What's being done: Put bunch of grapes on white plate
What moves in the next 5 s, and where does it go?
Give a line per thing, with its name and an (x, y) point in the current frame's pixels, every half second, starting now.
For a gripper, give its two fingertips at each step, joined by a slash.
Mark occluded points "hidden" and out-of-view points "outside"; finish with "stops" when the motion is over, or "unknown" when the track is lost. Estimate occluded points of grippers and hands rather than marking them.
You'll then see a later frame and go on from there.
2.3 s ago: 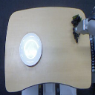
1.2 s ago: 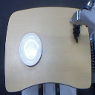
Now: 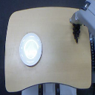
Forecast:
bunch of dark grapes: (76, 28) (76, 28) (77, 28) (77, 28) (76, 28) (76, 27) (74, 25) (70, 23) (64, 25) (51, 33) (35, 41)
robot gripper: (73, 24)/(84, 25) (73, 25)/(84, 26) (73, 24)/(83, 25) (73, 24)/(81, 25) (73, 24)/(80, 25) (74, 24)/(78, 24) (73, 22)/(76, 22) (68, 20)/(72, 21) (63, 23)/(67, 23) (49, 31)/(53, 31) (33, 40)/(37, 40)

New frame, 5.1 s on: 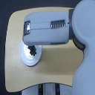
bunch of dark grapes: (32, 43) (32, 45) (31, 47) (31, 48) stops
robot gripper: (30, 42)/(34, 42) (30, 43)/(34, 43) (30, 44)/(33, 44) (30, 44)/(34, 45) (30, 44)/(35, 45) (30, 44)/(36, 45) (28, 44)/(37, 44) (27, 42)/(38, 43) (26, 38)/(38, 40) (26, 32)/(39, 33) (32, 24)/(46, 26)

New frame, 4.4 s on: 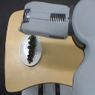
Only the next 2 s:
robot gripper: (25, 34)/(38, 35) (29, 26)/(43, 27) (45, 18)/(59, 19) (63, 17)/(77, 18) (74, 17)/(88, 18)

